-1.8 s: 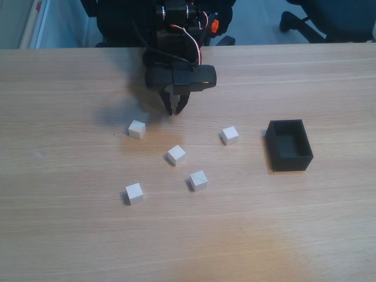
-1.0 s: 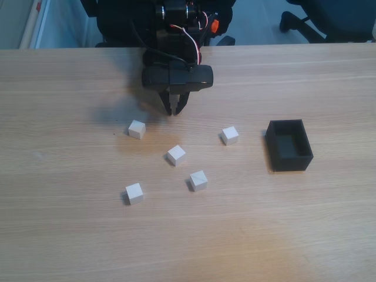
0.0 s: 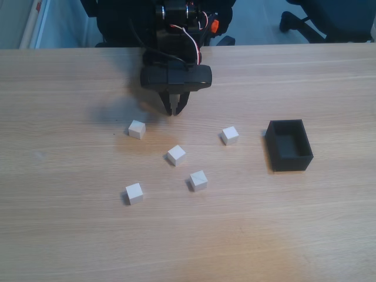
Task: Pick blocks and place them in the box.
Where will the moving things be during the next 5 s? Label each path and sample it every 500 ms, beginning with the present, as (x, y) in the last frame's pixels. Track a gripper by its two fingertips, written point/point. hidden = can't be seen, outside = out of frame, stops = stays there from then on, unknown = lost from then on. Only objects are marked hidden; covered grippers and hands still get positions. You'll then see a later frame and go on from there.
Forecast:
white cube: (137, 129) (137, 129) (137, 129) (137, 129) (137, 129) (138, 130) (139, 129) (177, 127) (240, 124) (286, 118) (296, 130)
gripper: (173, 114)/(173, 114) (173, 111)/(175, 111) (162, 109)/(172, 110) (147, 113)/(161, 118) (135, 123)/(152, 129) (131, 131)/(147, 137) (131, 131)/(138, 134) (161, 132)/(168, 132) (237, 130)/(244, 128) (284, 123)/(291, 120) (305, 114)/(313, 109)

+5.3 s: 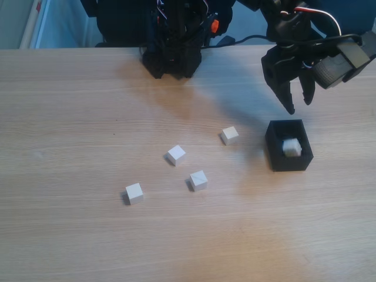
white cube: (230, 136) (230, 136) (230, 136) (230, 136) (230, 136) (227, 137) (234, 136) (286, 126) (293, 147) (293, 152) (293, 152)
gripper: (296, 114)/(307, 108) (254, 110)/(254, 110) (229, 124)/(247, 120) (227, 131)/(247, 126) (224, 140)/(244, 135) (222, 143)/(234, 141) (232, 141)/(238, 140) (289, 132)/(295, 129) (291, 133)/(306, 125) (216, 129)/(222, 128) (179, 141)/(194, 141)

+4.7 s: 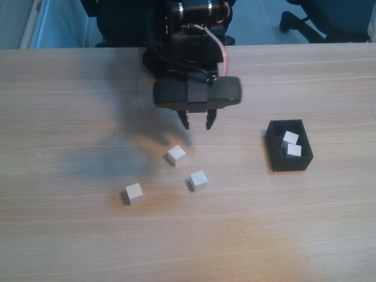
white cube: (176, 155) (176, 155) (177, 155) (178, 155) (178, 156) (198, 153) (247, 142) (292, 131) (285, 134) stops
gripper: (192, 132)/(205, 132) (172, 148)/(187, 149) (165, 154)/(184, 154) (171, 160)/(190, 160) (172, 161)/(187, 161) (179, 161)/(186, 161) (260, 144)/(266, 141) (294, 137)/(300, 133) (281, 130)/(291, 126) (260, 135)/(272, 132) (208, 134)/(222, 133)

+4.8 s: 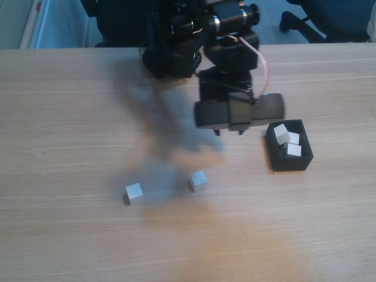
white cube: (199, 180) (199, 180) (199, 180) (199, 180) hidden hidden (268, 140) (272, 144) (278, 149) (284, 154) (285, 155)
gripper: (224, 138)/(239, 137) (190, 128)/(203, 127) (192, 149)/(204, 147) (192, 173)/(205, 170) (192, 184)/(208, 181) (194, 192)/(201, 191) (232, 171)/(240, 169) (293, 131)/(299, 127) (302, 129)/(312, 123) (274, 136)/(282, 133) (189, 136)/(199, 136)

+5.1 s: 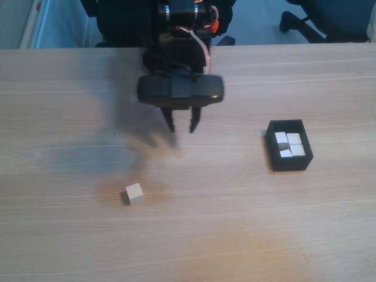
white cube: (135, 193) (135, 193) (135, 193) (135, 193) (135, 193) (135, 193) (136, 193) hidden (163, 178) (243, 140) (289, 129)
gripper: (179, 136)/(189, 136) (152, 148)/(170, 148) (138, 167)/(157, 167) (124, 178)/(144, 179) (122, 188)/(143, 189) (124, 194)/(143, 194) (129, 198)/(146, 197) (128, 203)/(138, 203) (151, 190)/(158, 190) (245, 148)/(252, 145) (297, 132)/(303, 128)

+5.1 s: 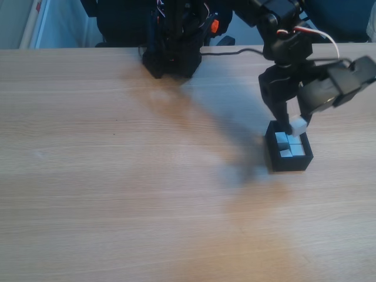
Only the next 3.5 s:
white cube: (298, 126) (293, 131) (290, 133) stops
gripper: (296, 134)/(303, 131) (296, 136)/(306, 132) (244, 123)/(244, 123) (200, 107)/(200, 107) (174, 116)/(174, 116) (176, 119)/(176, 119) (175, 114)/(175, 114) (173, 114)/(173, 114)

